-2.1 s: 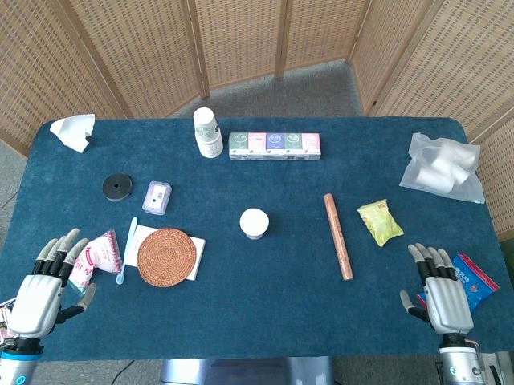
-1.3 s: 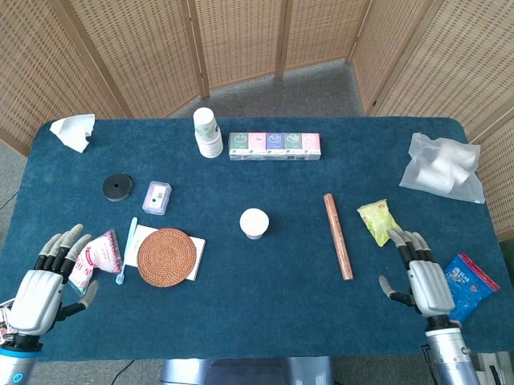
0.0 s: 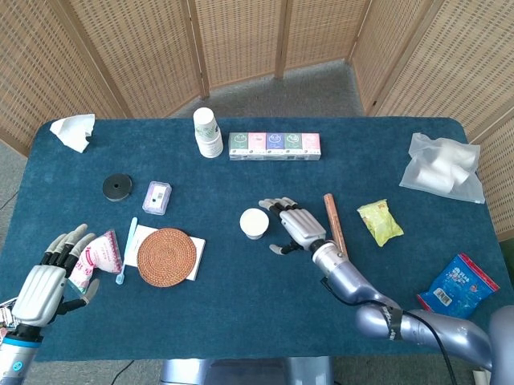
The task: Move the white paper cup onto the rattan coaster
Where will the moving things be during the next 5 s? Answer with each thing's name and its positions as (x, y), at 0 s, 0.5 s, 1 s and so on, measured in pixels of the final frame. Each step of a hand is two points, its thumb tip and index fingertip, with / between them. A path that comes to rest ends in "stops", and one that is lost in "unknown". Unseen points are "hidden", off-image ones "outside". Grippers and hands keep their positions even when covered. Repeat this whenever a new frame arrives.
white paper cup: (254, 224) (254, 224) (254, 223) (253, 228) (232, 234) (211, 243) (194, 253) (183, 257) (184, 256) (201, 251) (219, 250)
left robot hand: (97, 281)/(94, 234) (90, 280)/(85, 234) (86, 279)/(79, 234) (86, 279)/(79, 234) (87, 275)/(81, 230) (90, 276)/(85, 230) (91, 280)/(86, 233) (90, 282)/(84, 236) stops
right robot hand: (271, 246)/(259, 203) (258, 245)/(246, 203) (252, 237)/(245, 205) (259, 244)/(247, 209) (236, 250)/(226, 213) (214, 259)/(204, 222) (196, 268)/(187, 231) (186, 271)/(176, 234) (188, 271)/(177, 233) (204, 265)/(193, 230) (222, 265)/(208, 232)

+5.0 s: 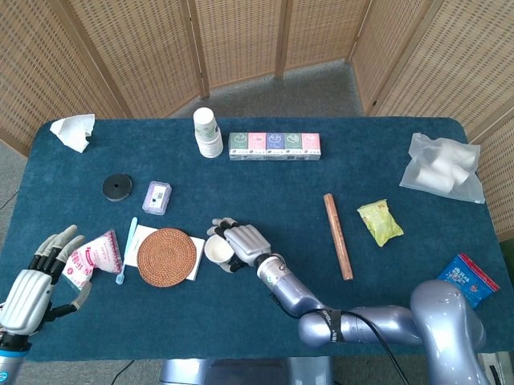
white paper cup: (219, 250) (219, 251) (219, 251) (219, 251) (219, 251) (219, 251) (220, 251) (221, 250) (215, 247) (170, 248) (151, 253)
left robot hand: (89, 283)/(84, 237) (86, 285)/(80, 238) (79, 286)/(73, 240) (100, 277)/(101, 233) (157, 275)/(168, 233) (196, 272)/(212, 233) (213, 269)/(231, 233) (217, 264)/(234, 234) (210, 260)/(226, 233) (167, 261)/(179, 230) (150, 265)/(159, 234)
right robot hand: (222, 265)/(208, 232) (228, 271)/(211, 230) (261, 261)/(247, 221) (316, 237)/(315, 193) (336, 245)/(337, 200) (345, 251)/(348, 203) (350, 255)/(353, 208) (351, 256)/(355, 209) (351, 257)/(355, 210) (342, 257)/(344, 211) (337, 259)/(339, 212)

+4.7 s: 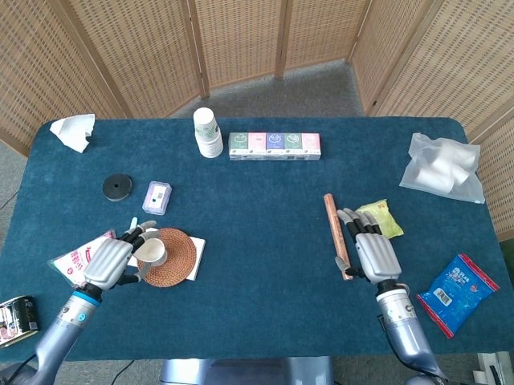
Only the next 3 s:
left robot hand: (149, 264)/(159, 233) (150, 265)/(159, 234) (151, 266)/(159, 230) (144, 263)/(151, 222) (101, 260)/(103, 214) (51, 294)/(46, 247) (58, 302)/(52, 255)
right robot hand: (337, 258)/(338, 212) (338, 260)/(340, 213) (338, 260)/(340, 213) (342, 259)/(344, 212) (362, 252)/(366, 205) (386, 256)/(392, 210) (390, 262)/(398, 216)

